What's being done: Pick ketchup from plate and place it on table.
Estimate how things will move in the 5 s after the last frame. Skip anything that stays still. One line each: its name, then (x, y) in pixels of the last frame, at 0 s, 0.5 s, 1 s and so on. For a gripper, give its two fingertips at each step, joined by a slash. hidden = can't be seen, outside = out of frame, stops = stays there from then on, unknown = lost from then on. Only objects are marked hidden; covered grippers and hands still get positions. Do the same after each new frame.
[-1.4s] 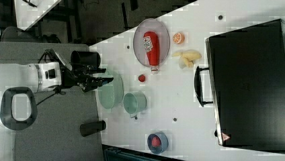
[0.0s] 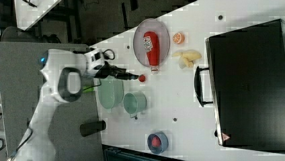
red ketchup bottle: (152, 50) (152, 50) (152, 50) (151, 46) (151, 44) (143, 46) (120, 50) (135, 66) (151, 82) (160, 89) (170, 96)
black two-finger gripper: (138, 77)/(127, 70) (151, 67)/(145, 64) (160, 58)/(155, 56) (163, 51)/(157, 51) (162, 49)/(157, 49) (152, 51)/(148, 50) (129, 57)/(124, 56) (142, 75)/(136, 72) (157, 91)/(149, 85) (160, 92)/(149, 84) (162, 92)/(150, 83)

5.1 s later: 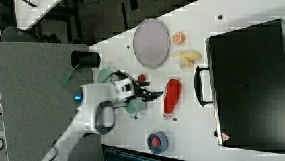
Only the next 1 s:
black two-finger gripper: (163, 93)/(150, 83) (138, 93)/(126, 82) (114, 94)/(102, 80)

